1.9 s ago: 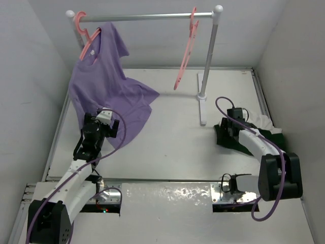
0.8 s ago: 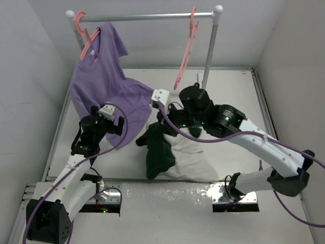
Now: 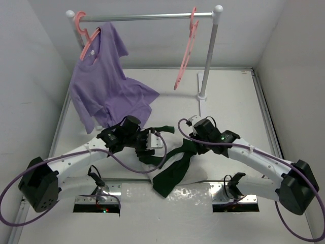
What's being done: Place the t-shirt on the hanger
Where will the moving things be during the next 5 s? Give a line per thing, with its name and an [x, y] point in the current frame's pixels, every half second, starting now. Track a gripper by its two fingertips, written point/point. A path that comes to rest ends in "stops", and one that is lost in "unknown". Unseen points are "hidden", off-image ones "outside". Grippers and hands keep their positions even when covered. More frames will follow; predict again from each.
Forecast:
green and white t-shirt: [172, 161] [169, 153] [166, 145] [159, 130] [157, 143] [154, 143] stops
robot's left gripper: [154, 141]/[154, 153] [156, 158]/[154, 162] [148, 119]/[149, 120] [142, 109]/[143, 116] [152, 132]/[154, 142] [175, 156]/[174, 164] [169, 164]/[169, 169] [166, 163]/[166, 164] [160, 134]/[160, 135] [172, 147]/[172, 156] [169, 162]/[169, 169]
robot's right gripper: [196, 149]/[199, 147] [188, 154]/[195, 149] [189, 131]/[189, 130] [190, 124]/[190, 123] [186, 151]/[186, 150] [194, 149]/[195, 149] [196, 153]/[197, 152] [197, 153]/[198, 153] stops

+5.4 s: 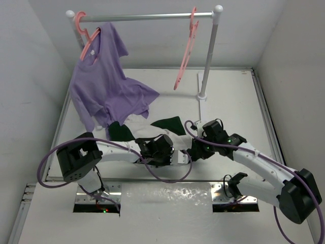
robot's left gripper: [168, 162]/[168, 163] [164, 161]/[164, 163] [159, 148]/[160, 149] [163, 128]/[164, 130] [159, 135]/[160, 136] [159, 137]/[160, 137] [161, 136]/[161, 136] [158, 132]/[159, 132] [159, 130]/[159, 131] [157, 132]/[158, 133] [156, 131]/[156, 132]
robot's right gripper: [197, 155]/[197, 155] [197, 155]/[198, 155] [197, 156]/[198, 156] [193, 147]/[194, 146] [183, 150]/[195, 143] [169, 151]/[179, 144] [168, 144]/[178, 138] [194, 132]/[206, 131] [191, 122]/[208, 113] [189, 59]/[209, 56] [182, 48]/[197, 51]

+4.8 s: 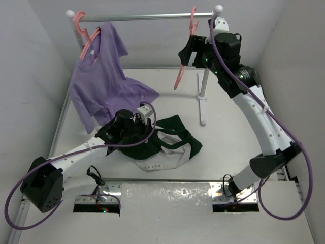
pink plastic hanger: [187, 49] [187, 48] [188, 46] [188, 42] [181, 43] [169, 55] [163, 61] [163, 69] [164, 80] [166, 90] [184, 110]
robot's left gripper: [156, 131]/[157, 132] [155, 131]/[155, 132] [154, 131]/[155, 131] [153, 130]/[154, 131] [149, 121]/[156, 129] [147, 84]/[160, 99] [149, 88]/[159, 99] [150, 94]/[151, 95] [146, 100]/[147, 101] [142, 104]/[142, 105] [150, 120]/[151, 121]
robot's right gripper: [181, 52]/[199, 53] [183, 50]/[195, 54] [177, 49]/[183, 52] [177, 51]/[179, 52] [173, 50]/[175, 51] [154, 68]/[156, 69] [150, 73]/[151, 74] [152, 77]/[154, 78] [148, 87]/[155, 89] [171, 114]/[179, 107] [201, 111]/[209, 91]

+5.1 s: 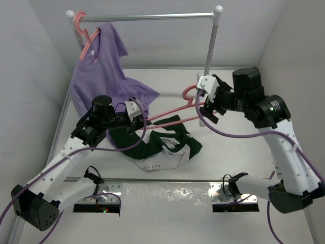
pink plastic hanger: [186, 113] [191, 120] [188, 126] [184, 134] [193, 134] [203, 137] [207, 143] [206, 146] [202, 146] [198, 138] [188, 135]
robot's left gripper: [151, 121]/[151, 122] [152, 126]/[152, 127] [153, 119]/[154, 125] [153, 112]/[157, 127] [150, 103]/[158, 121] [150, 125]/[156, 130] [153, 127]/[161, 132] [154, 136]/[158, 139] [157, 129]/[158, 129] [163, 128]/[163, 129] [173, 121]/[173, 122]
robot's right gripper: [201, 112]/[208, 92] [200, 114]/[202, 106] [195, 125]/[197, 117] [190, 134]/[193, 128] [197, 135]/[201, 129] [208, 136]/[214, 131] [211, 143]/[217, 138] [209, 146]/[215, 141] [206, 150]/[210, 145] [201, 140]/[205, 134] [191, 130]/[195, 124]

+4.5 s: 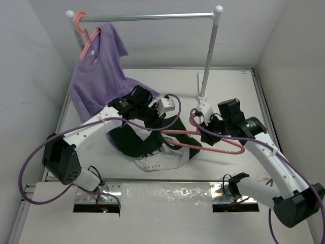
green and white t-shirt: [156, 143] [156, 143] [156, 142] [156, 143] [156, 143] [156, 143] [154, 142] [154, 141] [154, 140] [157, 138] [160, 136]
pink plastic hanger: [198, 138] [188, 135] [179, 132] [178, 133] [178, 133] [171, 127] [161, 118] [158, 116] [160, 116] [167, 124] [169, 123]
robot's left gripper: [163, 128]/[163, 129] [173, 121]/[173, 122] [176, 118]/[177, 125] [158, 107]/[158, 128] [161, 128]/[160, 139] [158, 130]/[158, 131] [150, 126]/[151, 127] [151, 125]/[152, 126] [151, 123]/[152, 124] [149, 128]/[149, 130] [148, 126]/[148, 128]
robot's right gripper: [201, 140]/[205, 134] [191, 130]/[195, 124] [181, 132]/[184, 126] [178, 132]/[182, 126] [178, 132]/[181, 126] [177, 127]/[185, 117] [186, 120]/[196, 121] [175, 131]/[183, 131] [185, 133]/[185, 133] [207, 126]/[208, 126] [215, 122]/[215, 122]

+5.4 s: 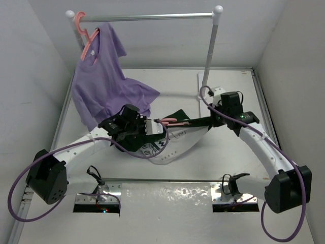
green and white t-shirt: [160, 136] [161, 138] [162, 139] [162, 141] [162, 144] [164, 143] [165, 143] [166, 144] [167, 141] [170, 137] [172, 135]
pink plastic hanger: [169, 125] [170, 130] [171, 134] [171, 135] [170, 137] [172, 135] [173, 134] [175, 133] [180, 128] [184, 123] [186, 120]
robot's left gripper: [145, 127]/[145, 128] [151, 132]/[151, 134] [152, 136]/[152, 137] [153, 136]/[154, 137] [152, 133]/[152, 135] [148, 104]/[157, 121] [141, 122]/[149, 131] [145, 132]/[146, 133] [127, 120]/[128, 120] [124, 110]/[128, 114] [132, 104]/[138, 113]
robot's right gripper: [212, 120]/[212, 120] [196, 124]/[207, 115] [186, 132]/[189, 124] [177, 135]/[179, 127] [175, 134]/[175, 133] [179, 133]/[179, 133] [180, 132]/[180, 131] [180, 132]/[180, 131] [185, 130]/[185, 129] [190, 123]/[191, 123] [193, 120]/[193, 120]

